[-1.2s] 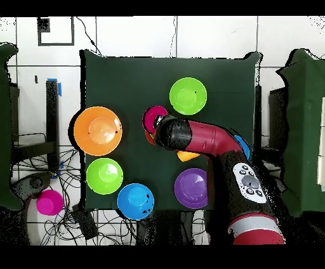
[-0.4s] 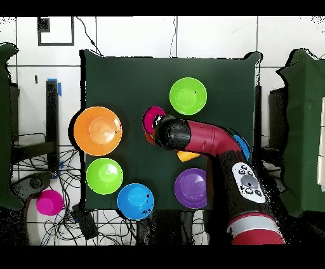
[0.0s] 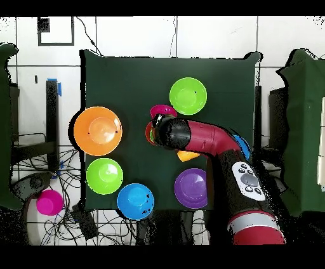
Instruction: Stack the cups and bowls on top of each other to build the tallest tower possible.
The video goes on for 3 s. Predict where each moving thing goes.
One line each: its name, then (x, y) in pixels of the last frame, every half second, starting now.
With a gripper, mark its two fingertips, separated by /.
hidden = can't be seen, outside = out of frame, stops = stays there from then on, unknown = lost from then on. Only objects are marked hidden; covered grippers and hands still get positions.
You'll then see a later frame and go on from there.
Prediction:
gripper: (163, 118)/(172, 122) (163, 120)/(172, 124) (161, 121)/(171, 124) (162, 107)/(172, 110) (176, 101)/(186, 105) (191, 113)/(201, 116) (181, 126)/(191, 128)

